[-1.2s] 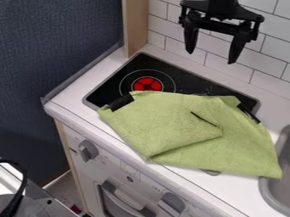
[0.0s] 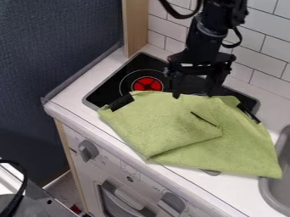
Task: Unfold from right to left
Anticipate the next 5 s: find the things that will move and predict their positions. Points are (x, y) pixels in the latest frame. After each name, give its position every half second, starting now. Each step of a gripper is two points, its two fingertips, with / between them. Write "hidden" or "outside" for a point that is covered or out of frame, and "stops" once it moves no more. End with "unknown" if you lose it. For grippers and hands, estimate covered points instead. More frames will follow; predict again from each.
green cloth: (194, 132) (194, 132) (194, 132) (196, 131) (196, 128) (187, 124) (180, 118) (175, 115) (167, 109) (158, 101) (152, 99)
black robot gripper: (176, 98)/(210, 96) (183, 118)/(210, 111) (190, 139)/(209, 125) (200, 126)/(209, 120) (191, 104)/(199, 99) (157, 101)/(165, 95) (136, 99)/(144, 94) (117, 99)/(128, 89) (102, 87)/(122, 74) (89, 72)/(117, 58) (76, 63)/(109, 50)

